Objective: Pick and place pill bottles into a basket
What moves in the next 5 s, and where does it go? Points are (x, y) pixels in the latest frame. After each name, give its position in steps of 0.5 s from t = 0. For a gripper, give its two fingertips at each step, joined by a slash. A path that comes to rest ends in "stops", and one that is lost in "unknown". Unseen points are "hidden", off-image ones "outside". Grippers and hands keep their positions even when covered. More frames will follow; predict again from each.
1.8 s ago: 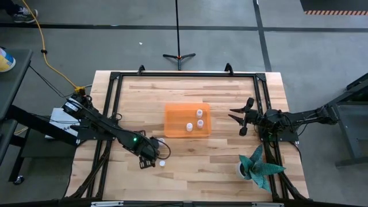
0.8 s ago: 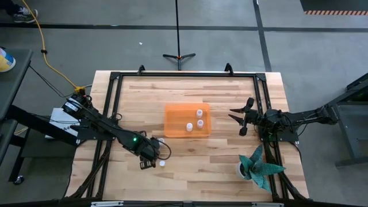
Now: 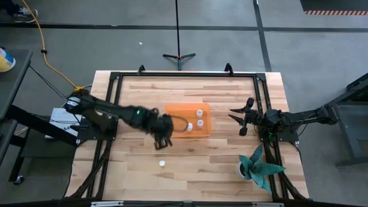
robot's left gripper: (164, 127)/(166, 134) (171, 105)/(173, 112) (173, 110)/(174, 116) (172, 109)/(174, 118) (166, 108)/(168, 118) (159, 125)/(165, 135) (157, 138)/(165, 147) (156, 137)/(164, 146) (160, 138)/(166, 147) (160, 141)/(164, 147) (160, 137)/(163, 144)

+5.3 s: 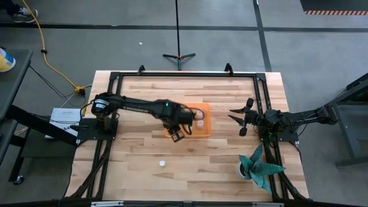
robot's left gripper: (171, 124)/(174, 129) (174, 122)/(177, 127) (175, 124)/(178, 130) (171, 120)/(175, 130) (169, 129)/(172, 140) (167, 155)/(167, 167) (167, 159)/(167, 171) (165, 156)/(167, 167) (161, 150)/(163, 162) (164, 153)/(166, 165) (165, 158)/(166, 170)

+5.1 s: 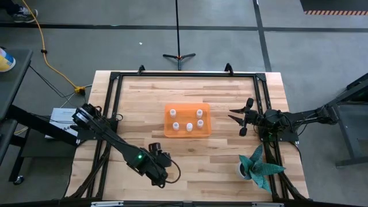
robot's left gripper: (165, 158)/(166, 169) (162, 156)/(163, 167) (162, 159)/(163, 170) (163, 157)/(164, 168) (163, 158)/(164, 168) (164, 159)/(164, 165) (172, 145)/(171, 152) (182, 118)/(180, 124) (185, 108)/(184, 114) (184, 111)/(184, 116) (183, 112)/(182, 117)

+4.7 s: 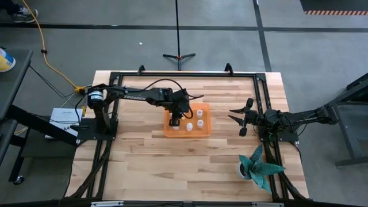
robot's left gripper: (184, 111)/(183, 117) (181, 112)/(181, 117) (181, 112)/(181, 118) (184, 107)/(184, 115) (179, 114)/(178, 120) (160, 121)/(160, 125) (158, 117)/(157, 123) (148, 116)/(148, 116) (146, 118)/(146, 119) stops

